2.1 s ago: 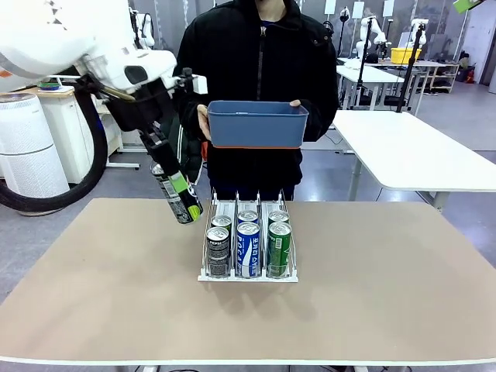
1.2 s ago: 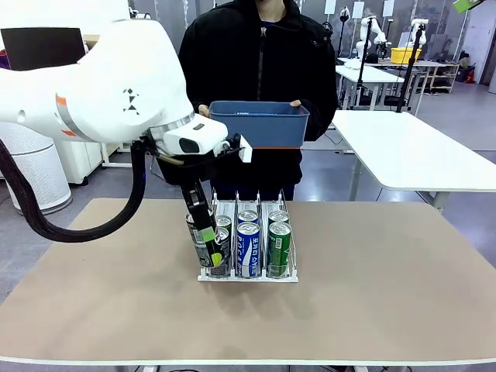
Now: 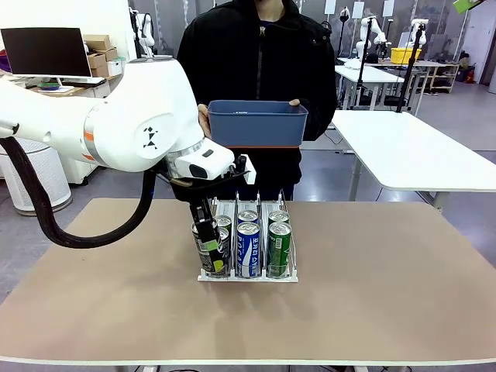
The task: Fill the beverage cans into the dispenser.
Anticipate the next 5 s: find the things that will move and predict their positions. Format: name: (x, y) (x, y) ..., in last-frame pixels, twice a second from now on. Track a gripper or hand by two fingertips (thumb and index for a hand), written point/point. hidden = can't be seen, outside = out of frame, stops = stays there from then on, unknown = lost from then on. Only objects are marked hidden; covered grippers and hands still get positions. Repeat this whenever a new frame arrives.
black beverage can: (209, 246) (211, 244) (212, 241) (213, 238) (216, 246) (218, 250) stops
black beverage can: (218, 252) (218, 246) (218, 239) (218, 233) (217, 237) stops
black beverage can: (222, 239) (222, 234) (223, 229) stops
robot's left gripper: (212, 249)/(209, 233) (220, 250)/(217, 233) (215, 248)/(211, 231) (216, 243)/(212, 227) (218, 252)/(214, 236) (221, 253)/(217, 238) (221, 254)/(216, 235) (215, 248)/(209, 223) (216, 238)/(208, 212) stops

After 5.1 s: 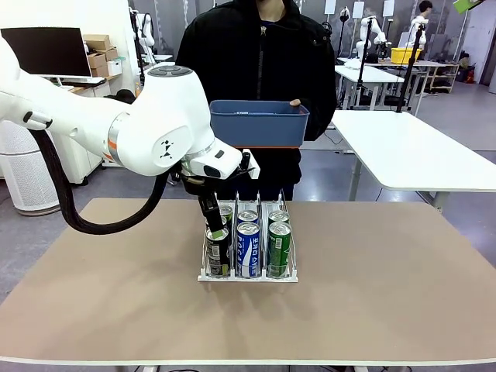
blue Pocari Sweat can: (254, 122) (254, 122) (254, 122) (254, 122) (253, 122) (253, 122) (253, 121) (253, 115) (251, 100) (222, 91) (185, 83)
hand on the left: outside (208, 114)/(212, 139) (208, 114)/(212, 139) (207, 114)/(211, 139) (212, 114)/(218, 135) (225, 116)/(236, 126) (235, 117)/(250, 118) (237, 112)/(250, 113) (240, 96)/(251, 106) (222, 90)/(219, 98) (199, 87)/(177, 91)
robot's left gripper: (217, 236)/(209, 210) (218, 228)/(210, 203) (168, 171)/(166, 146) (122, 110)/(121, 84) (122, 80)/(113, 56) (121, 78)/(113, 54) (112, 67)/(98, 49) (112, 49)/(96, 31) stops

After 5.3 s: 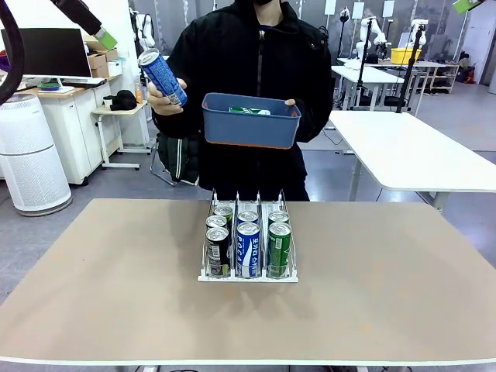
blue Pocari Sweat can: (163, 78) (160, 82) (155, 82) (152, 83) (150, 85) stops
hand on the left: (185, 85)/(152, 86) (181, 89)/(147, 89) (177, 90)/(144, 92) (175, 91)/(142, 94) stops
robot's left gripper: (112, 47)/(96, 29) (112, 47)/(96, 29) (112, 47)/(96, 29) (113, 47)/(97, 30) (134, 60)/(116, 47) (148, 75)/(132, 63) (150, 82)/(135, 71) (151, 84)/(136, 72) (151, 85)/(142, 77) (147, 82)/(146, 81) (149, 83)/(142, 77)

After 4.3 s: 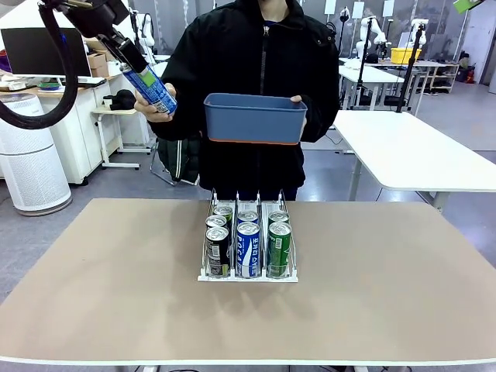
blue Pocari Sweat can: (150, 88) (149, 87) (149, 87) (149, 88) (149, 89) (150, 89) (150, 89) (150, 89) (159, 107) (188, 136) (215, 153)
hand on the left: (174, 94)/(142, 98) (174, 93)/(141, 97) (174, 93)/(141, 97) (174, 91)/(138, 99) (178, 75)/(120, 106) (179, 76)/(122, 109) (181, 82)/(134, 119) (205, 91)/(196, 126) (210, 96)/(212, 130) stops
robot's left gripper: (149, 84)/(145, 80) (150, 83)/(140, 76) (147, 82)/(144, 79) (150, 84)/(141, 76) (151, 85)/(141, 77) (151, 85)/(141, 77) (151, 85)/(141, 77) (151, 85)/(141, 77) (158, 108)/(151, 101) (187, 133)/(188, 123) (213, 153)/(217, 142)

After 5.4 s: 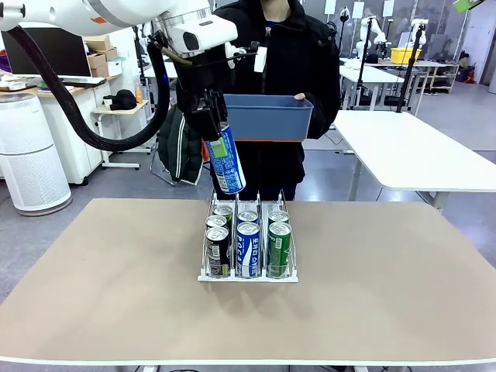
blue Pocari Sweat can: (225, 158) (233, 164) (242, 169) (249, 191) (257, 216) (252, 234) (249, 236) (247, 239) (247, 243) stops
blue Pocari Sweat can: (248, 250) (248, 250) (248, 250) (248, 250) (248, 250) (248, 250) (248, 250) (248, 250) (248, 249) (250, 243) (251, 237)
robot's left gripper: (222, 157)/(227, 145) (222, 160)/(227, 148) (239, 169)/(242, 156) (257, 193)/(260, 177) (262, 221)/(267, 204) (251, 237)/(257, 220) (246, 237)/(250, 221) (246, 240)/(251, 223) (247, 245)/(251, 228) (246, 255)/(249, 237) (251, 250)/(253, 232)

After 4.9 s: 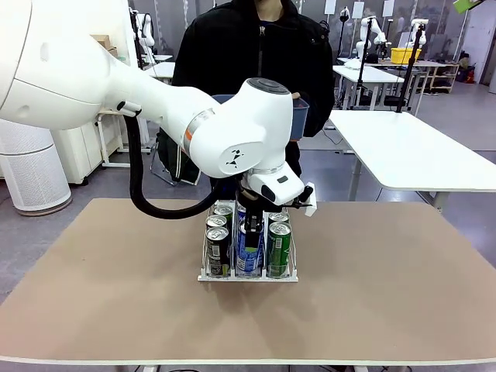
robot's left gripper: (249, 250)/(252, 233) (252, 248)/(253, 231) (254, 244)/(254, 227) (247, 241)/(247, 225) (253, 249)/(253, 233) (255, 253)/(255, 238) (254, 254)/(254, 235) (257, 239)/(256, 213) (258, 235)/(256, 207) (259, 235)/(257, 207) (238, 196)/(237, 169)

